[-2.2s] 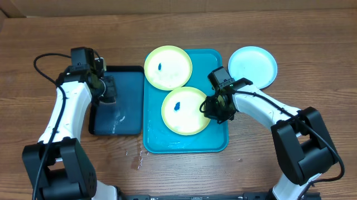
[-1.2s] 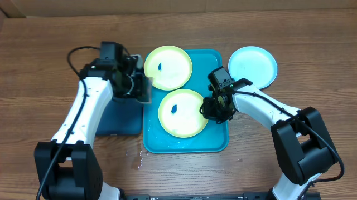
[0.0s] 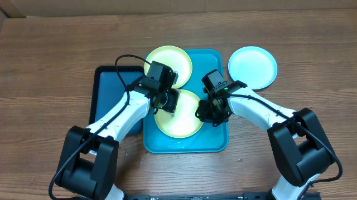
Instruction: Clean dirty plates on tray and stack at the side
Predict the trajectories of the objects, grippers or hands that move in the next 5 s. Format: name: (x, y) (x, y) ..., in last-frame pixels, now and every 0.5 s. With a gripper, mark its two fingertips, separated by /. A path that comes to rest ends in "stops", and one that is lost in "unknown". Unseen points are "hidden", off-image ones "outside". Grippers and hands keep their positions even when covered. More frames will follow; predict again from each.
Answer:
dark sponge: (171, 104) (172, 96) (173, 101) (172, 98) (172, 98) (173, 99) (172, 106) (168, 114) (164, 112) (171, 113) (176, 107)
robot's left gripper: (171, 100)/(171, 100) (170, 93)/(170, 93) (169, 97)/(169, 97) (168, 93)/(168, 93) (166, 93)/(166, 93) (168, 94)/(169, 94) (172, 99)/(172, 99) (168, 111)/(168, 111) (166, 109)/(166, 109) (174, 111)/(174, 111) (185, 112)/(185, 112)

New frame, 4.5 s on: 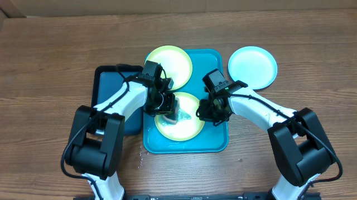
dark sponge: (171, 113) (176, 107) (173, 105) (168, 112) (176, 110) (182, 107) (178, 109) (169, 117) (181, 110) (180, 104) (176, 104)
robot's left gripper: (174, 111)/(174, 111) (185, 112)/(185, 112) (172, 104)/(172, 104) (169, 111)/(169, 111) (179, 108)/(179, 108) (187, 109)/(187, 109) (171, 110)/(172, 110) (169, 116)/(169, 116) (185, 113)/(185, 113) (176, 100)/(176, 100) (174, 103)/(174, 103)

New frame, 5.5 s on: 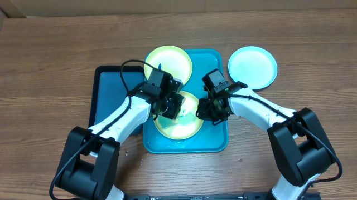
dark sponge: (175, 107) (175, 108) (175, 109) (175, 109) (174, 110) (168, 116) (170, 108) (178, 101) (163, 102) (142, 104) (122, 106)
robot's left gripper: (168, 106)/(179, 110) (170, 110)/(175, 112) (170, 117)/(171, 117) (173, 111)/(173, 111) (175, 110)/(175, 110) (161, 123)/(161, 123) (164, 110)/(164, 110) (176, 105)/(176, 105) (186, 119)/(186, 119) (166, 104)/(166, 104) (120, 110)/(120, 110)

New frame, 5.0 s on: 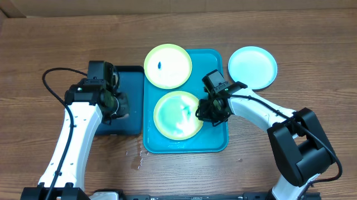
yellow-green plate: (178, 116) (185, 118) (171, 105) (156, 91) (139, 81) (122, 77) (109, 66) (104, 51) (96, 29) (93, 37) (92, 43)
dark sponge: (122, 106) (118, 110) (116, 110) stops
robot's left gripper: (120, 110)/(120, 110) (112, 115)/(112, 115) (100, 118)/(100, 118) (97, 115)/(98, 115) (98, 115)/(98, 115) (98, 116)/(98, 116) stops
robot's right gripper: (203, 119)/(203, 119) (210, 123)/(210, 123) (211, 112)/(211, 112) (197, 97)/(197, 97) (163, 85)/(163, 85) (149, 80)/(149, 80) (136, 66)/(136, 66) (137, 47)/(137, 47) (135, 29)/(135, 29) (129, 35)/(129, 35) (132, 37)/(132, 37)

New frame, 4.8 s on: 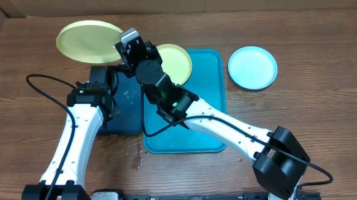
yellow-green plate: (91, 42) (94, 44) (97, 47) (103, 50) (120, 55) (137, 60) (152, 89) (171, 117) stops
dark sponge: (113, 109) (114, 109) (114, 109) (114, 109) (115, 109) (115, 109) (115, 108) (119, 104) (132, 97) (154, 100) (174, 106)
robot's left gripper: (99, 116)/(100, 116) (101, 116)/(101, 115) (101, 115)/(101, 115) (101, 115)/(101, 115) (102, 115)/(102, 115) (102, 114)/(102, 114) (103, 114)/(103, 114) (111, 107)/(111, 107) (132, 102)/(132, 102) (154, 105)/(154, 105) (173, 111)/(173, 111)
robot's right gripper: (129, 36)/(129, 36) (135, 42)/(135, 42) (135, 43)/(135, 43) (135, 48)/(135, 48) (156, 48)/(156, 48) (166, 65)/(166, 65) (181, 92)/(181, 92) (197, 114)/(198, 114) (195, 114)/(195, 114) (196, 118)/(196, 118) (196, 118)/(196, 118)

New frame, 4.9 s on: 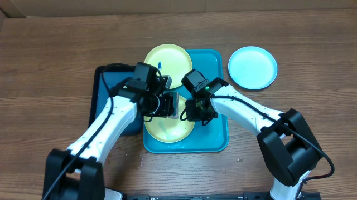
dark sponge: (173, 105) (177, 111) (173, 116) (166, 117) (165, 119) (179, 121) (173, 122) (173, 123) (172, 123) (169, 122) (167, 121)
robot's left gripper: (172, 110)/(172, 110) (177, 116)/(177, 116) (165, 119)/(166, 119) (157, 113)/(157, 113) (163, 121)/(163, 121) (177, 122)/(178, 122) (167, 120)/(175, 121) (168, 117)/(174, 118) (171, 114)/(171, 114) (169, 110)/(169, 110) (157, 114)/(158, 114)

